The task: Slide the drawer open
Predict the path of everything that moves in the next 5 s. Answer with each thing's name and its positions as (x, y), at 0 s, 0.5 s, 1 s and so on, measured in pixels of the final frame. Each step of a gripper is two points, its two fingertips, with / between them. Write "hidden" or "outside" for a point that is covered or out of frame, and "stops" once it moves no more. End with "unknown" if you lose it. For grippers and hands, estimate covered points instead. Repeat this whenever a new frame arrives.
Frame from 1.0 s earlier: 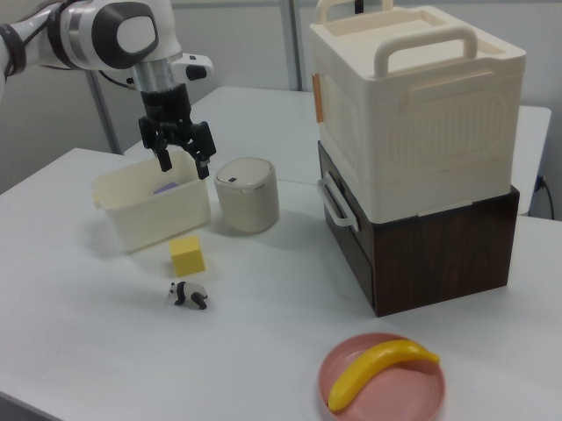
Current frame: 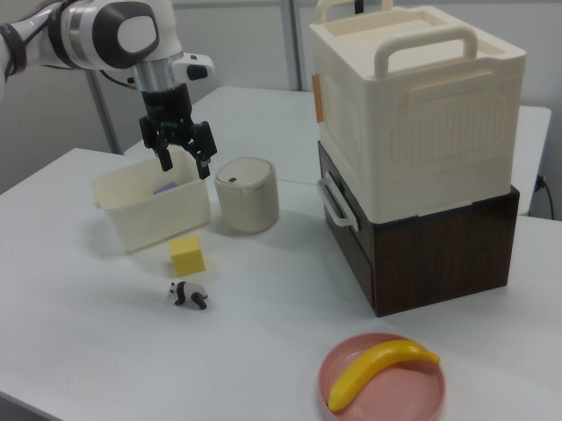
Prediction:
gripper: (208, 180)/(174, 174) (208, 180)/(174, 174) (207, 181)/(173, 173) (207, 180)/(174, 174) (233, 180)/(191, 181) (268, 185)/(225, 191) (310, 182)/(270, 195) (331, 193)/(293, 208) (336, 204)/(297, 219) (320, 206)/(280, 219) (314, 204)/(275, 217)

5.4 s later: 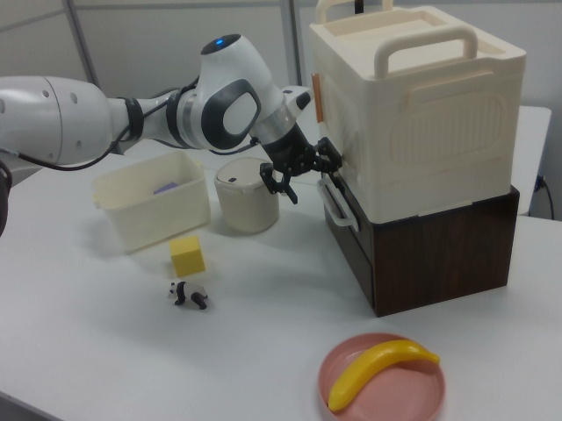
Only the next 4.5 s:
wooden drawer with white handle: (390, 202) (381, 204) (373, 206) (359, 208) (336, 211) (314, 214) (308, 215) stops
large cream box with handles: (414, 111) (414, 111) (414, 111) (413, 112) (408, 112) (404, 112) stops
gripper: (340, 188)/(302, 203) (337, 209)/(299, 223) (326, 215)/(299, 225) (303, 221)/(279, 229) (277, 221)/(261, 226) (258, 221)/(243, 226) (246, 214)/(223, 220) (266, 188)/(224, 197) (234, 178)/(193, 179) (207, 177)/(170, 171)

